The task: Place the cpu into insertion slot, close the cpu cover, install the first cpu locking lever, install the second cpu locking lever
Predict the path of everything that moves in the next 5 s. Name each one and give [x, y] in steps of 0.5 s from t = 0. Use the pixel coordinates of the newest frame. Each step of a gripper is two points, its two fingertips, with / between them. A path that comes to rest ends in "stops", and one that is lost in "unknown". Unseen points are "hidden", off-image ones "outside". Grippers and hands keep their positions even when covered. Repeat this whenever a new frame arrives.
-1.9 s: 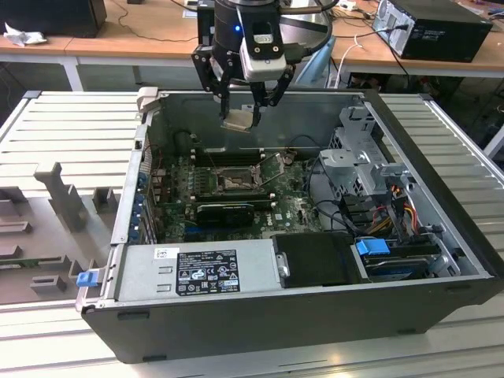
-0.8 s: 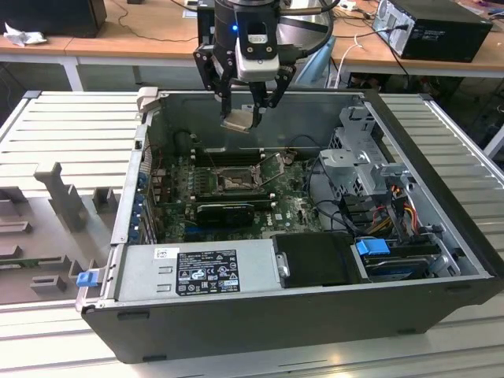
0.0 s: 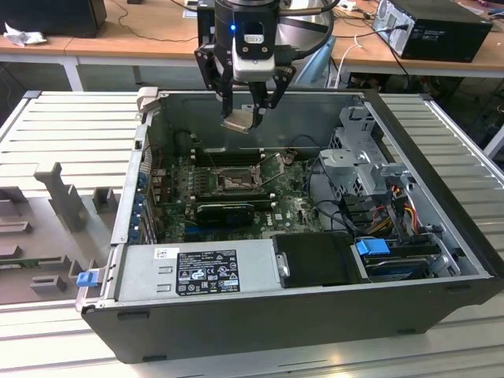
gripper: [255, 126]/[230, 118] [255, 127]/[231, 117] [255, 128]/[232, 117] [255, 129]/[233, 117] [255, 129]/[234, 117] [255, 130]/[235, 117] [255, 131]/[236, 117] [255, 132]/[237, 118] stops

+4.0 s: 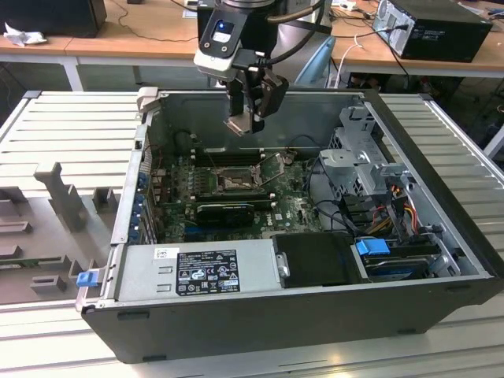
gripper: [255, 132]/[238, 118] [255, 133]/[239, 118] [254, 134]/[240, 118] [254, 134]/[241, 118] [254, 134]/[241, 118] [254, 134]/[242, 118] [254, 134]/[242, 118] [254, 135]/[243, 119] [253, 136]/[243, 119] [252, 137]/[244, 120] [250, 142]/[243, 125]

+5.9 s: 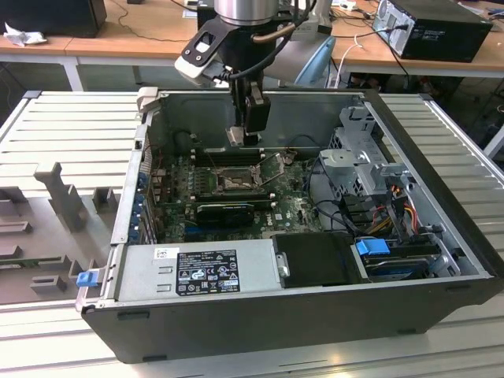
square silver CPU: [242, 135] [242, 137] [242, 139] [241, 142] [241, 146] [241, 149] [240, 154] [240, 158] [239, 161] stops
gripper: [249, 147]/[243, 130] [249, 148]/[243, 131] [248, 151]/[244, 134] [248, 155]/[244, 138] [247, 156]/[244, 139] [247, 161]/[243, 144] [246, 166]/[243, 149] [245, 170]/[243, 153] [245, 174]/[242, 157] stops

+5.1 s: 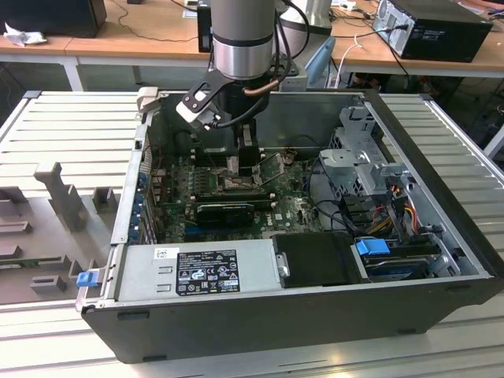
square silver CPU: [239, 165] [239, 165] [239, 166] [239, 167] [239, 168] [239, 169] [239, 171] [239, 172] stops
gripper: [245, 177]/[242, 160] [245, 177]/[242, 161] [245, 178]/[242, 161] [244, 179]/[242, 162] [244, 179]/[241, 162] [243, 180]/[241, 164] [243, 183]/[240, 166] [242, 184]/[240, 168] stops

